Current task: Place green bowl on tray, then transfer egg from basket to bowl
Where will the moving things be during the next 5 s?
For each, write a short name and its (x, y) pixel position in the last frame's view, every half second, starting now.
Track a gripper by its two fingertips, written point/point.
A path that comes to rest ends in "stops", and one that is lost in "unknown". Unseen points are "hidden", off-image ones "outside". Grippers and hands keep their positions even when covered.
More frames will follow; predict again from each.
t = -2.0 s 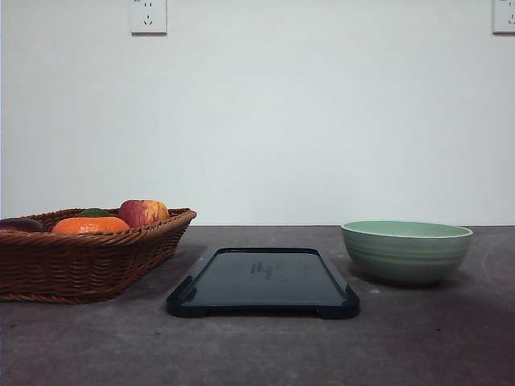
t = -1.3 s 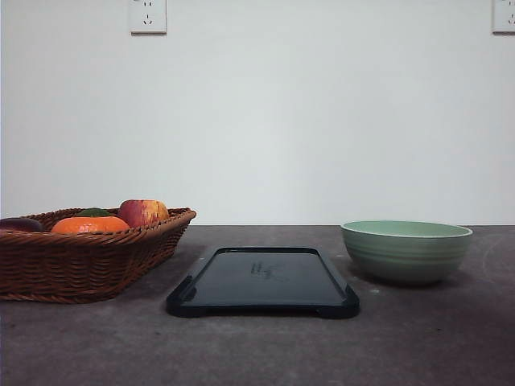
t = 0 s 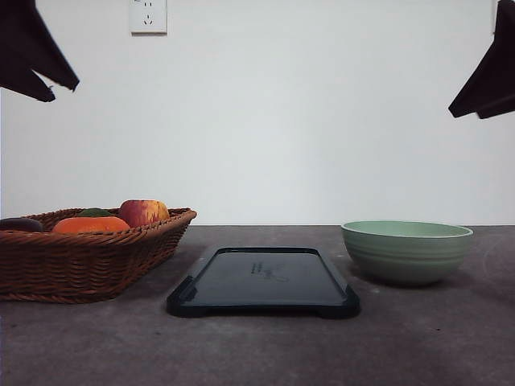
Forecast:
green bowl: (407, 253) (407, 253) (407, 253) (407, 253) (407, 253) (417, 252) (365, 193) (274, 182) (261, 221) (263, 247) (262, 247)
robot's right gripper: (448, 111)/(475, 115) (460, 96)/(486, 106) (422, 149)/(447, 158) (445, 217)/(472, 224) (459, 257)/(466, 258) (465, 252)/(465, 252) (405, 193)/(405, 193) (317, 184)/(317, 184) (299, 222)/(299, 222) (294, 241)/(316, 246) (300, 168)/(320, 173)

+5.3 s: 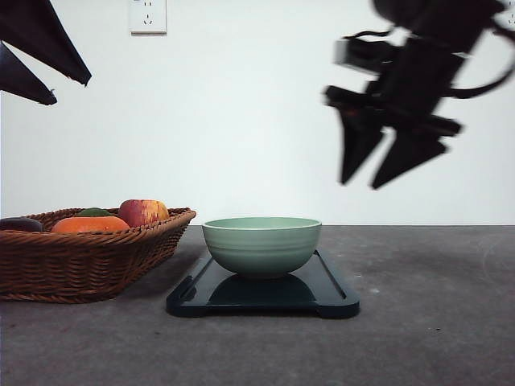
brown egg: hidden hidden hidden hidden hidden hidden hidden hidden (103, 172) (190, 150) (217, 175)
robot's left gripper: (61, 99)/(85, 84) (34, 116)/(67, 105) (59, 166)/(94, 159) (85, 197)/(118, 195) (91, 221)/(123, 220) (82, 250)/(114, 250) (92, 250)/(102, 250) (88, 248)/(100, 249) (107, 176)/(119, 175) (200, 151)/(211, 149) (234, 152)/(248, 149)
robot's right gripper: (343, 186)/(365, 190) (441, 150)/(465, 154) (444, 155)/(469, 159) stops

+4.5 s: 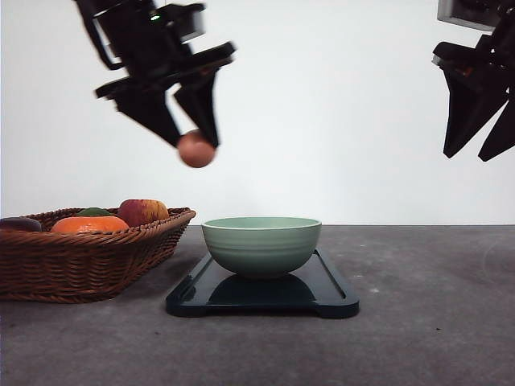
brown egg: (196, 149) (218, 176) (241, 204) (258, 226) hidden hidden hidden hidden hidden hidden hidden
robot's left gripper: (200, 151)/(211, 149) (234, 152)/(248, 149) (244, 211)/(257, 209) (261, 240)/(275, 239) (261, 253)/(289, 253) (265, 231)/(295, 229) (260, 124)/(291, 113) (148, 107)/(181, 92) (48, 118)/(83, 104) (67, 109)/(67, 109) (50, 96)/(50, 96)
robot's right gripper: (446, 157)/(471, 161) (446, 158)/(471, 161) (446, 158)/(471, 161) (446, 158)/(471, 161) (446, 158)/(471, 161) (447, 158)/(471, 162) (447, 158)/(472, 162) (448, 159)/(472, 162) (451, 166)/(475, 169) (463, 170)/(464, 170) (459, 167)/(460, 167)

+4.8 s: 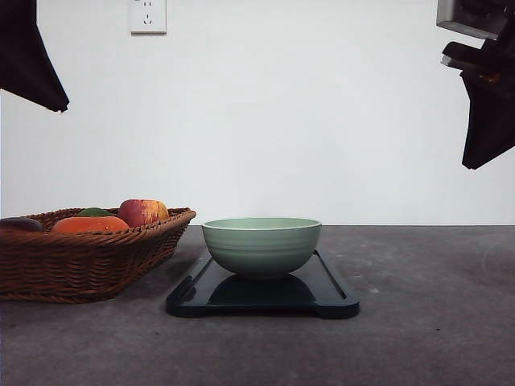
robot's left gripper: (67, 109)/(67, 109) outside outside outside stops
robot's right gripper: (462, 169)/(463, 169) (451, 159)/(452, 159) (446, 153)/(447, 154) (446, 153)/(447, 153) (447, 153)/(448, 153) (513, 120)/outside outside outside stops

